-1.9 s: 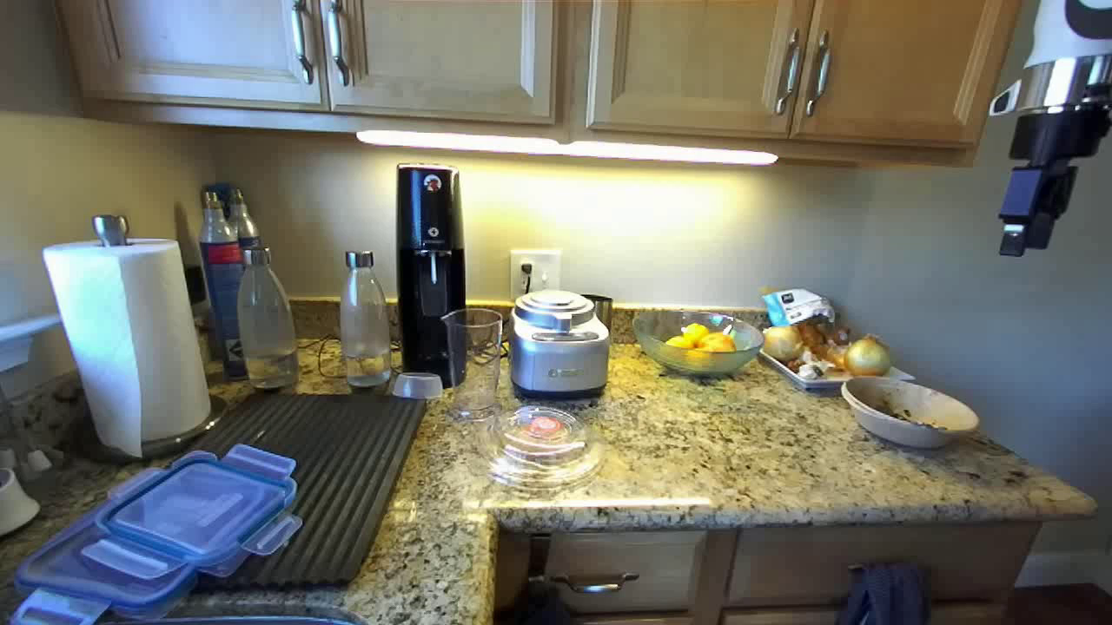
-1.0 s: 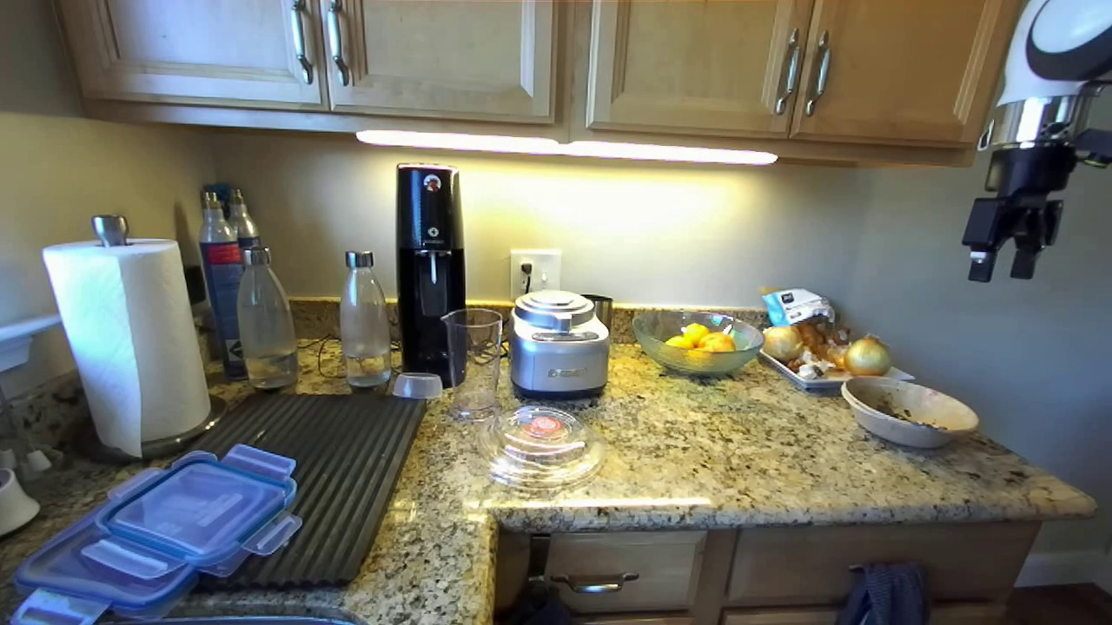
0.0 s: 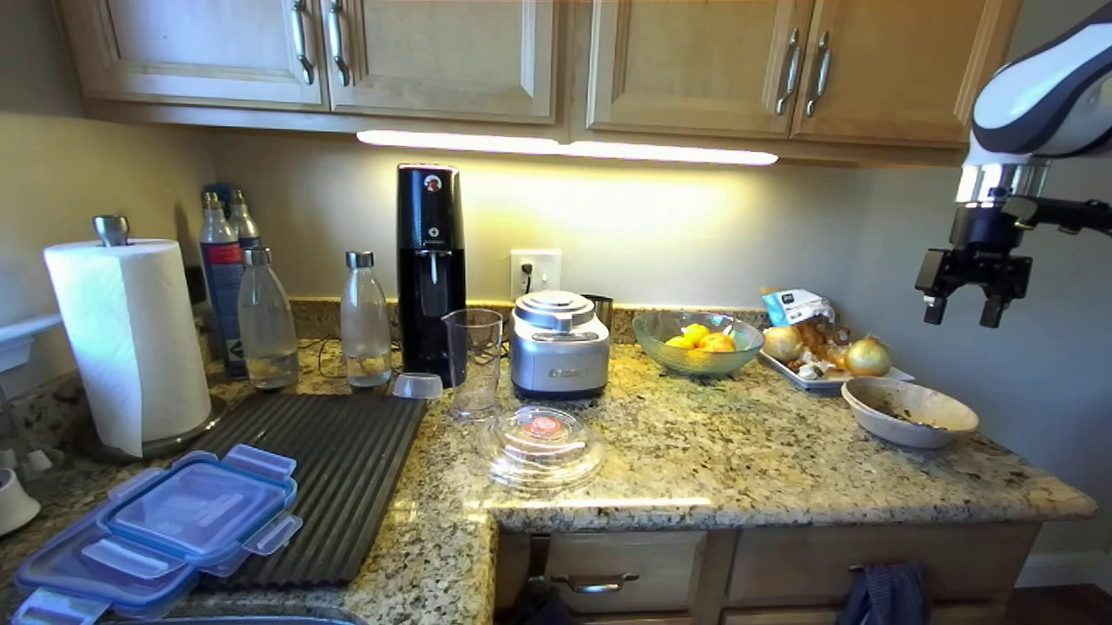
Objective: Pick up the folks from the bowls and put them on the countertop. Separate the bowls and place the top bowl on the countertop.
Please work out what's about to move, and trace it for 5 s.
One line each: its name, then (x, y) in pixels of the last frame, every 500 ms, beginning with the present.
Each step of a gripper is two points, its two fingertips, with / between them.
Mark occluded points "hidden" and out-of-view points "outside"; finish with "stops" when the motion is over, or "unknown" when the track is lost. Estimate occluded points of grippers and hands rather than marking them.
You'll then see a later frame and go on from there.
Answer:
gripper: (986, 326)/(935, 324) (950, 372)/(894, 360) (938, 395)/(882, 380) (936, 410)/(882, 397) (925, 421)/(884, 410) (926, 422)/(885, 410) (920, 422)/(896, 414) (939, 423)/(888, 408) (943, 430)/(885, 413) (926, 434)/(893, 424) (910, 429)/(904, 427)

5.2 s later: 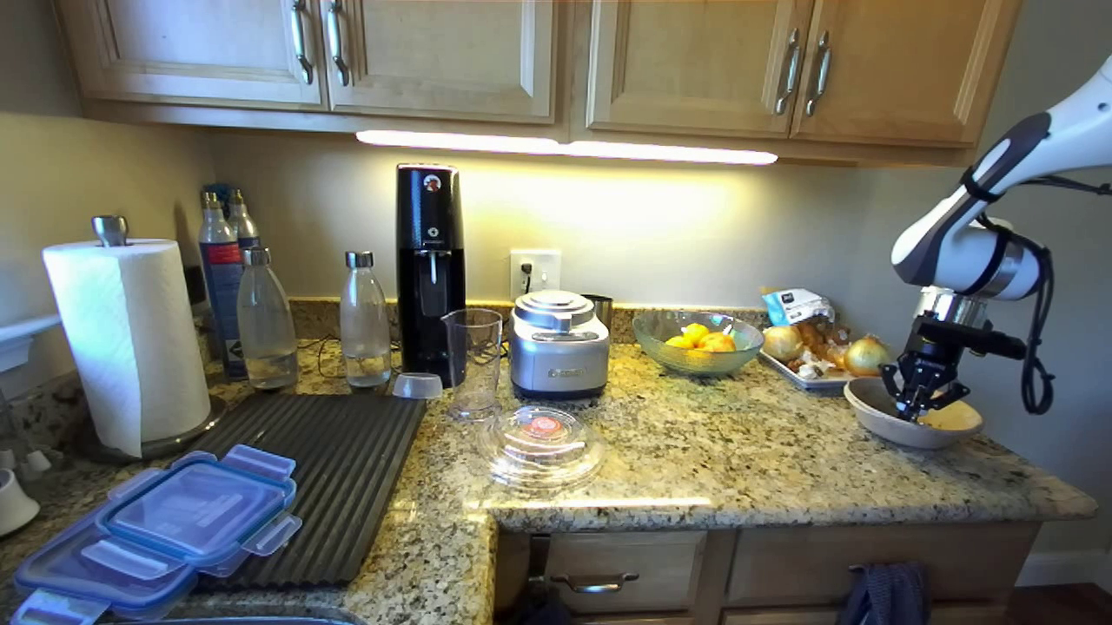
silver fork: (907, 418) (901, 410) (895, 385) (890, 361) (871, 335) (811, 339) (762, 373) (730, 413) (714, 429) (704, 433) (704, 432)
silver fork: (910, 420) (905, 411) (898, 385) (894, 361) (876, 335) (817, 339) (767, 375) (737, 414) (724, 430) stops
gripper: (910, 427)/(905, 426) (906, 414)/(901, 412) (903, 388)/(898, 386) (901, 368)/(896, 367) (880, 337)/(875, 336) (814, 343)/(810, 343) (769, 383)/(765, 383) (738, 420)/(734, 420) (727, 433)/(718, 433) (731, 407)/(700, 405) (771, 392)/(725, 392)

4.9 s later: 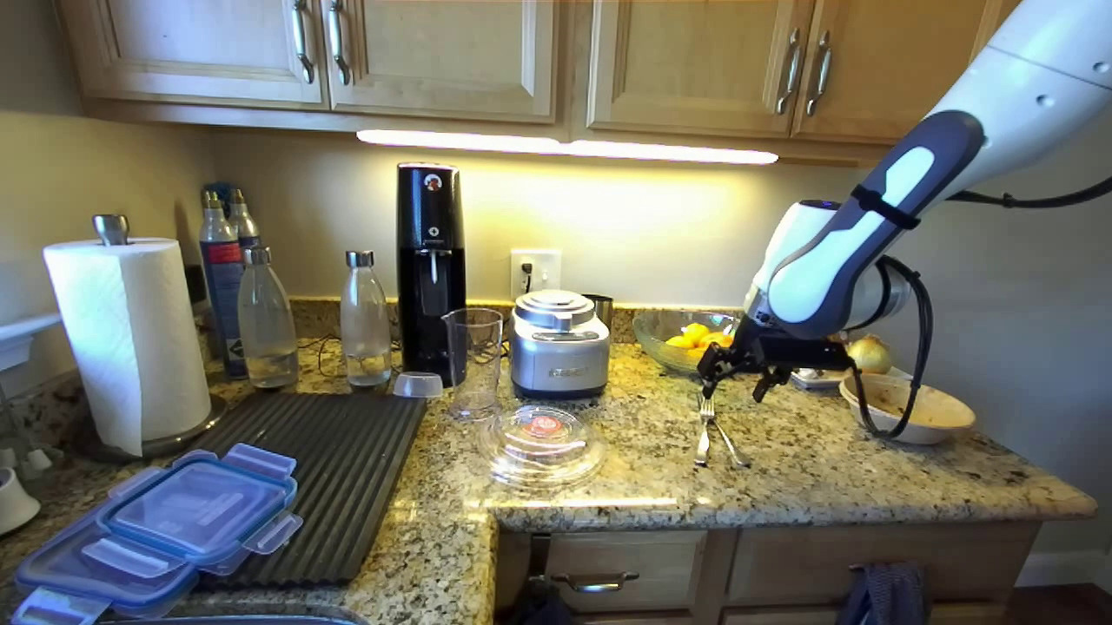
white bowl with food residue: (905, 406) (905, 406) (905, 406) (906, 406) (910, 406) (917, 406) (919, 406) (919, 410) stops
white bowl: (905, 413) (905, 413) (905, 413) (906, 413) (910, 413) (917, 413) (919, 413) (919, 417) (923, 425) stops
gripper: (754, 399)/(709, 397) (826, 358)/(781, 366) (866, 352)/(826, 370) (886, 375)/(846, 395) (890, 390)/(855, 406) (879, 400)/(863, 406) (871, 404)/(869, 405) (870, 409)/(867, 410) (878, 414)/(873, 416) (883, 419)/(857, 427) (895, 406)/(850, 417)

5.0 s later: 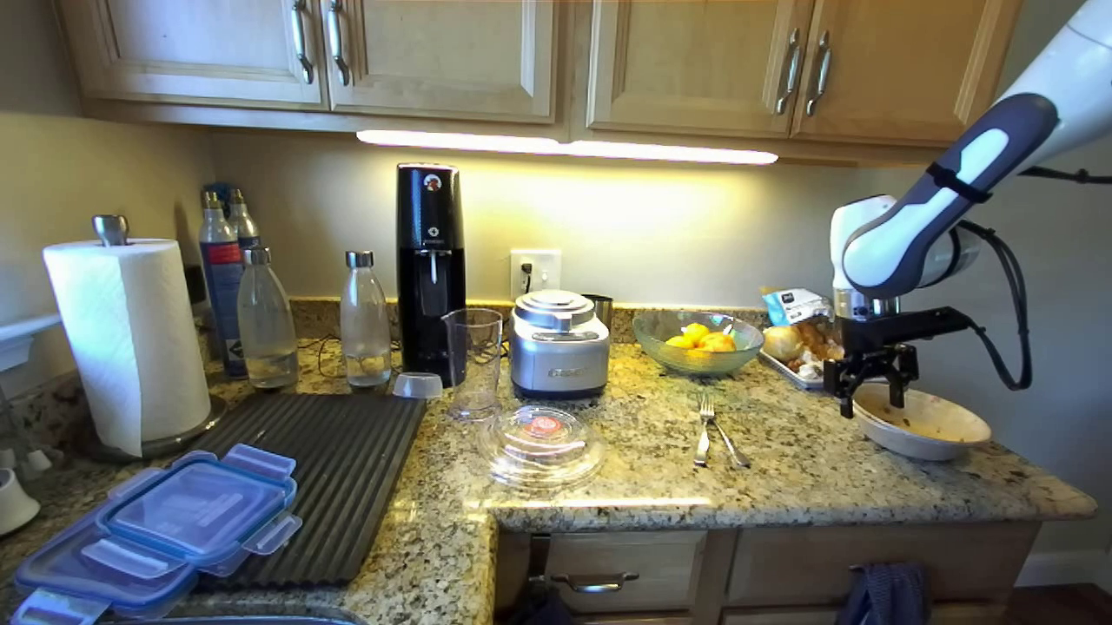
gripper: (895, 406)/(850, 417) (892, 397)/(855, 402) (888, 400)/(854, 402) (889, 402)/(854, 403) (889, 406)/(858, 406) (886, 413)/(855, 413) (875, 417)/(867, 417) (873, 417)/(869, 417) (871, 408)/(867, 408) (873, 391)/(870, 392) (869, 386)/(866, 387)

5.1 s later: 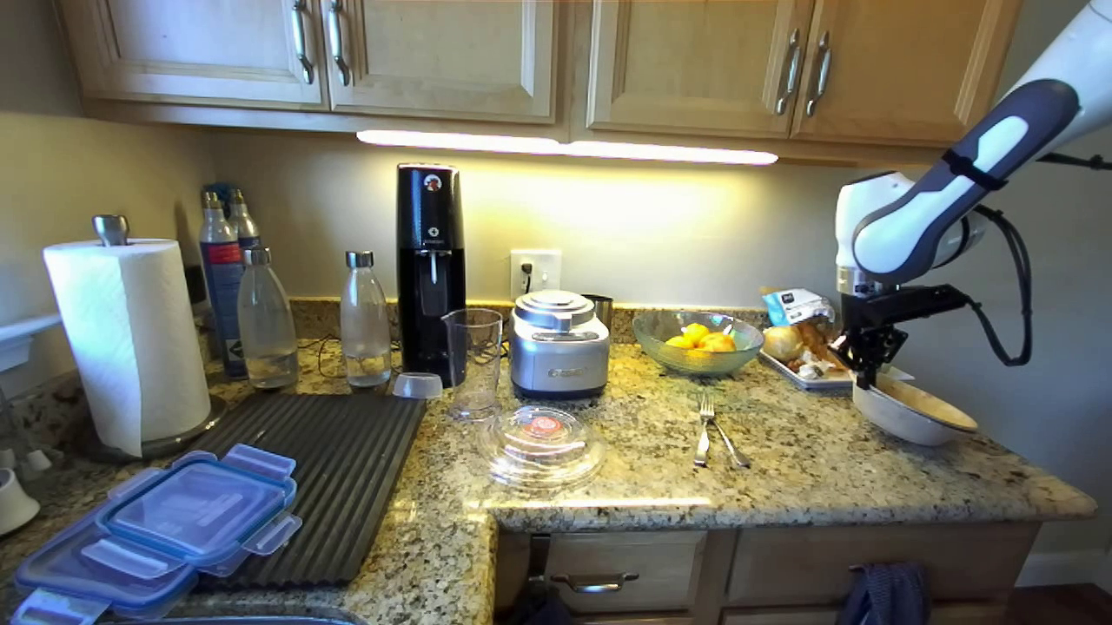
white bowl with food residue: (914, 406) (906, 404) (900, 400) (894, 396) (888, 392) (886, 391) (886, 391) (886, 391) (886, 391) (883, 389) (883, 382)
white bowl: (914, 415) (906, 412) (900, 411) (896, 411) (891, 411) stops
gripper: (868, 386)/(864, 387) (861, 381)/(857, 383) (861, 369)/(857, 370) (865, 323)/(861, 324) (855, 295)/(851, 297) (869, 331)/(844, 334) (871, 354)/(822, 344) (860, 371)/(814, 359) (843, 378)/(821, 372) (832, 377)/(824, 375) (834, 366)/(830, 366)

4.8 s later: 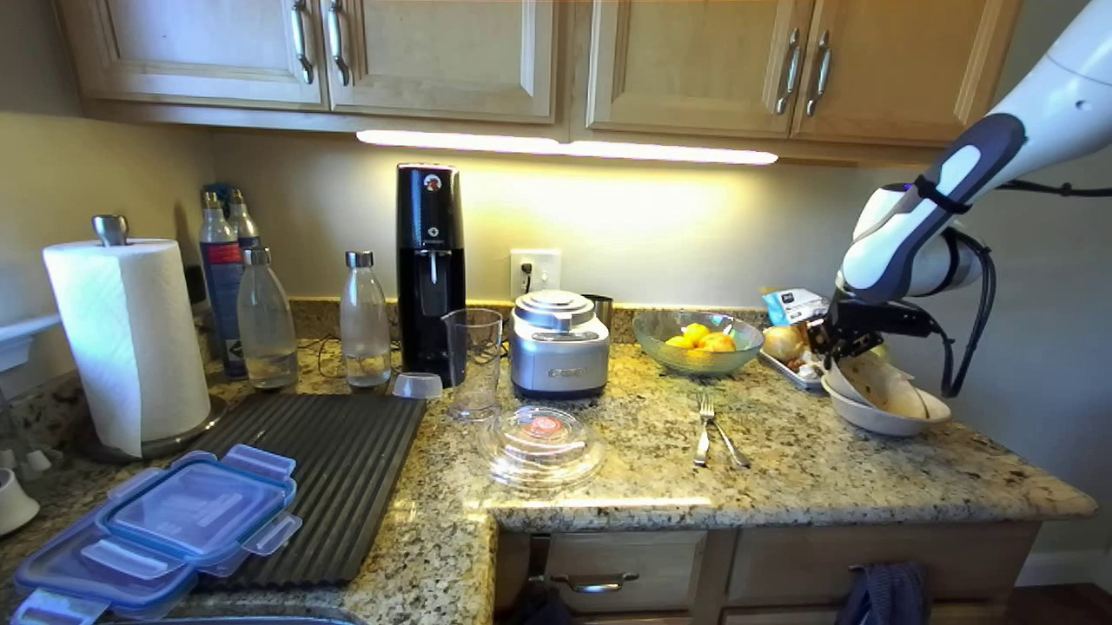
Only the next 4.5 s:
white bowl with food residue: (877, 384) (891, 379) (878, 352) (848, 335) (817, 359) (813, 398) (808, 422) (798, 422) stops
gripper: (830, 368)/(826, 368) (850, 366)/(846, 367) (844, 351)/(841, 353) (814, 330)/(811, 332) (783, 355)/(780, 357) (785, 404)/(783, 406) (771, 427)/(766, 431) (757, 403)/(738, 419) (777, 355)/(746, 373) (805, 338)/(771, 349)

